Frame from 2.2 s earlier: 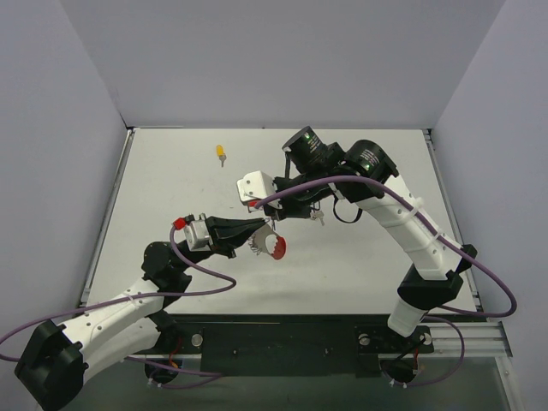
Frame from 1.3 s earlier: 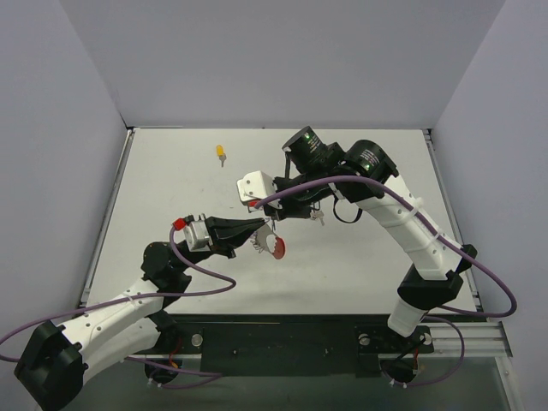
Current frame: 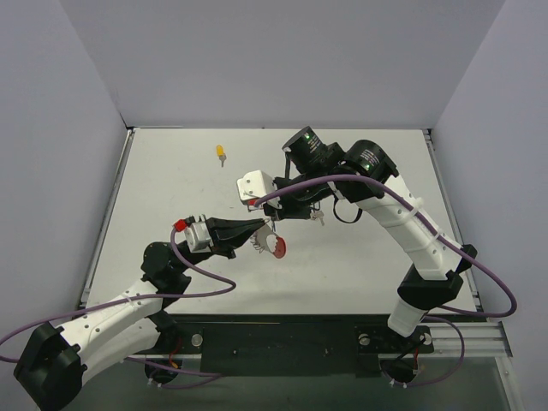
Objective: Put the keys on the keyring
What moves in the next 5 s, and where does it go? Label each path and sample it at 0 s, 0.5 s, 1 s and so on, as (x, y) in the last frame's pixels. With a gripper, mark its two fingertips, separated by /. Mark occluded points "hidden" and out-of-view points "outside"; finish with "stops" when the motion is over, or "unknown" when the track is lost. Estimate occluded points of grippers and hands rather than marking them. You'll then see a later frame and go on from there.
metal keyring holder with red handle: (270, 241) (270, 243) (270, 242) (269, 243) (269, 243) (269, 243) (269, 244) (270, 245) (269, 245) (264, 245) (258, 243)
robot's left gripper: (263, 221)/(263, 221) (264, 222)/(264, 222) (264, 222)/(264, 222) (263, 223)/(263, 223) (263, 223)/(263, 223) (263, 223)/(263, 223) (263, 224)/(263, 224) (264, 225)/(264, 225) (265, 225)/(265, 225) (258, 220)/(258, 220) (252, 216)/(252, 216)

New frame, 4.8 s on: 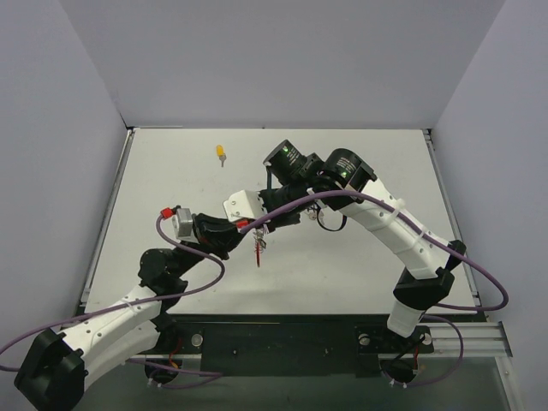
metal keyring holder with red handle: (259, 246) (256, 238) (256, 233) (269, 241) (260, 239) (261, 243) (270, 244) (273, 240) (286, 238) stops
blue-headed key: hidden hidden (256, 223) (272, 227) (268, 231) (270, 231) (272, 235) (277, 233) (292, 231) stops
robot's left gripper: (254, 219)/(254, 219) (249, 210)/(249, 210) (244, 203)/(244, 203) (257, 214)/(257, 214) (261, 217)/(261, 217) (260, 217)/(260, 217) (260, 216)/(260, 217) (258, 214)/(261, 224) (266, 212)/(273, 233) (276, 213)/(283, 227) (283, 214)/(286, 221)
robot's right gripper: (266, 224)/(265, 221) (260, 218)/(259, 215) (267, 227)/(264, 218) (272, 216)/(270, 203) (265, 219)/(264, 210) (263, 221)/(263, 217) (264, 220)/(263, 217) (273, 222)/(273, 219) (288, 219)/(287, 216) stops

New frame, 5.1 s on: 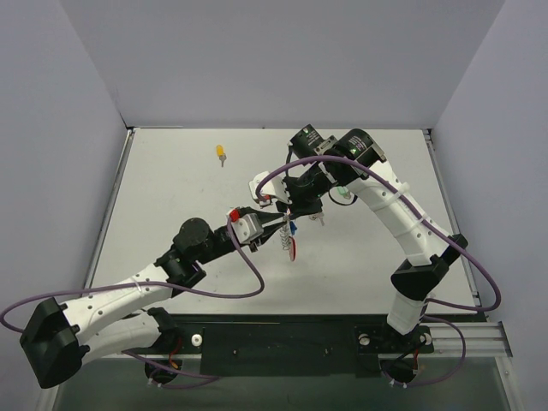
metal keyring holder with red handle: (289, 239) (289, 239) (283, 237) (277, 235) (273, 233) (273, 231) (273, 228) (279, 231) (286, 234) (289, 237) (286, 239)
blue-headed key: (293, 229) (293, 229) (287, 227) (282, 225) (279, 222) (278, 219) (278, 216) (283, 220) (289, 226) stops
robot's left gripper: (284, 215)/(287, 221) (287, 217)/(287, 218) (288, 218)/(288, 218) (278, 215)/(278, 215) (268, 203)/(268, 203) (269, 203)/(269, 203) (270, 204)/(270, 204) (269, 203)/(269, 203) (256, 201)/(266, 216) (271, 210)/(279, 227) (281, 211)/(285, 222)
robot's right gripper: (291, 218)/(290, 215) (291, 219)/(290, 216) (291, 220)/(290, 217) (292, 222)/(288, 208) (291, 210)/(288, 195) (277, 206)/(276, 194) (272, 205)/(271, 197) (271, 205)/(271, 202) (281, 210)/(281, 208) (290, 219)/(290, 216) (290, 219)/(289, 216)

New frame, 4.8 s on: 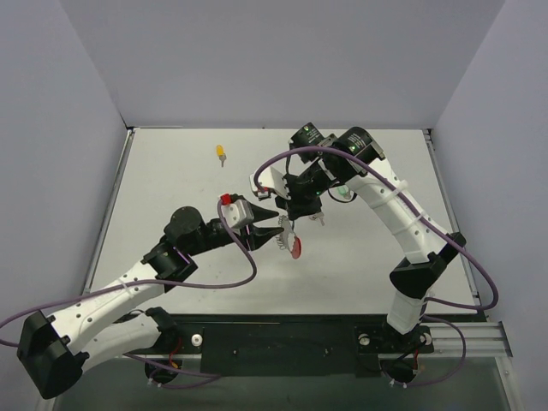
metal keyring holder with red handle: (289, 239) (285, 238) (289, 238) (286, 239) (284, 240) (284, 240) (283, 241) (281, 241) stops
blue-headed key: (293, 226) (292, 228) (293, 228) (292, 227) (289, 226) (285, 227) (284, 227) stops
robot's left gripper: (278, 213)/(283, 227) (284, 213)/(287, 220) (287, 216)/(287, 216) (285, 215)/(287, 218) (280, 221)/(280, 221) (277, 219)/(277, 219) (278, 220)/(278, 220) (278, 220)/(278, 220) (277, 219)/(277, 219) (273, 217)/(273, 217) (271, 215)/(271, 215)

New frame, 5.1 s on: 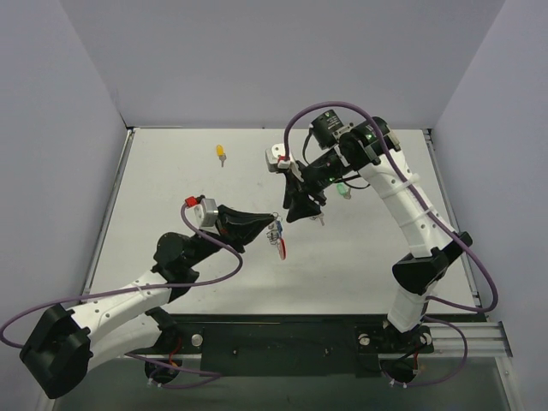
robot's left gripper: (273, 216)/(273, 216) (275, 218)/(275, 218) (275, 217)/(275, 217) (272, 217)/(274, 221) (264, 210)/(274, 228) (276, 212)/(281, 224) (282, 218)/(282, 219) (282, 219)/(282, 219) (275, 219)/(275, 219) (272, 216)/(272, 216) (270, 216)/(270, 216)
robot's right gripper: (287, 221)/(283, 209) (283, 223)/(280, 212) (279, 223)/(277, 217) (279, 222)/(278, 219) (287, 221)/(286, 218) (286, 223)/(285, 220) (285, 222)/(284, 219) (286, 222)/(285, 219) (286, 224)/(282, 213) (281, 227)/(277, 217) (282, 225)/(279, 217)

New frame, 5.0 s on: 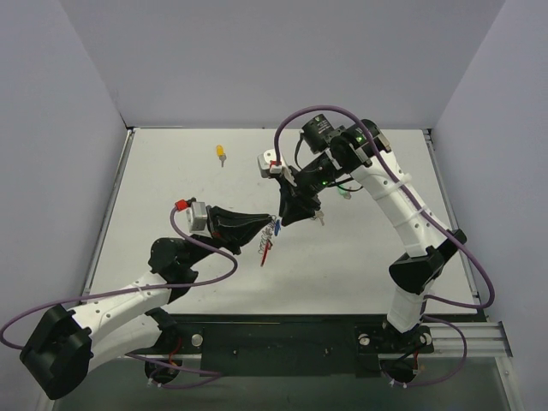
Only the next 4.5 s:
robot's right gripper: (282, 225)/(279, 217) (281, 223)/(280, 219) (280, 226)/(279, 223) (278, 228)/(278, 226) (277, 229)/(276, 227) (277, 231)/(276, 228) (277, 229)/(275, 224) (282, 226)/(279, 217) (281, 223)/(279, 217) (277, 227)/(276, 224)

